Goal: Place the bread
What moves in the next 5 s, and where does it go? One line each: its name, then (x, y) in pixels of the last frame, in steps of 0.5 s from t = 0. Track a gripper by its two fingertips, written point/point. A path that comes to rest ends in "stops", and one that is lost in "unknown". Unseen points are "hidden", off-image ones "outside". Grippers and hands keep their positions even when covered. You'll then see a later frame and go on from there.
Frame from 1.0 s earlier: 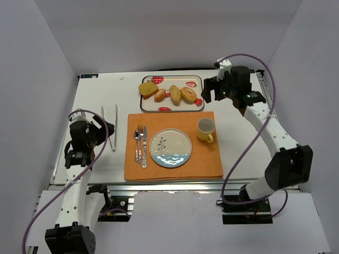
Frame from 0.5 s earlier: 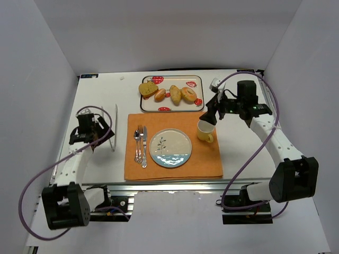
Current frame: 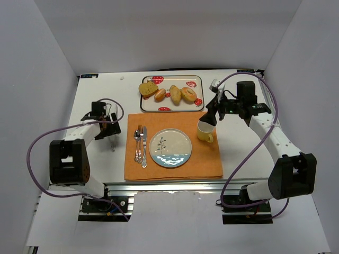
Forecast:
small oval bread roll: (160, 95) (160, 95) (160, 95) (160, 95) (160, 95) (160, 95) (161, 95) (162, 95) (161, 95) (160, 95) (166, 102)
metal tongs: (111, 127) (113, 122) (122, 104) (139, 98) (146, 96) (151, 99) (153, 101) (153, 103) (152, 104) (152, 104) (153, 113)
robot's left gripper: (103, 137)/(117, 133) (108, 131)/(116, 129) (115, 121)/(116, 120) (135, 103)/(142, 102) (143, 100)/(150, 100) (147, 101)/(155, 103) (147, 103)/(155, 105) (148, 104)/(156, 106) (148, 107)/(155, 109) (149, 107)/(153, 108) (147, 104)/(151, 105)
robot's right gripper: (199, 119)/(206, 107) (203, 116)/(209, 105) (205, 113)/(212, 102) stops

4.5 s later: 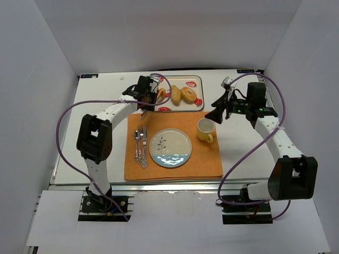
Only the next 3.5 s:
small oval bread roll: (160, 95) (166, 102) (172, 114) (179, 144) stops
metal tongs: (152, 104) (153, 114) (155, 127) (162, 152) (157, 146) (140, 134) (112, 134) (110, 135)
robot's left gripper: (149, 107)/(153, 108) (147, 104)/(151, 104) (153, 134)/(157, 133) (160, 158)/(168, 158) (157, 154)/(166, 154) (135, 128)/(136, 128) (111, 141)/(115, 140) (101, 138)/(116, 135)
robot's right gripper: (205, 115)/(211, 105) (206, 115)/(212, 105) (206, 115)/(212, 105) (206, 115)/(212, 105) (206, 116)/(212, 106) (205, 118)/(210, 107) (195, 132)/(198, 118) (191, 125)/(200, 112)

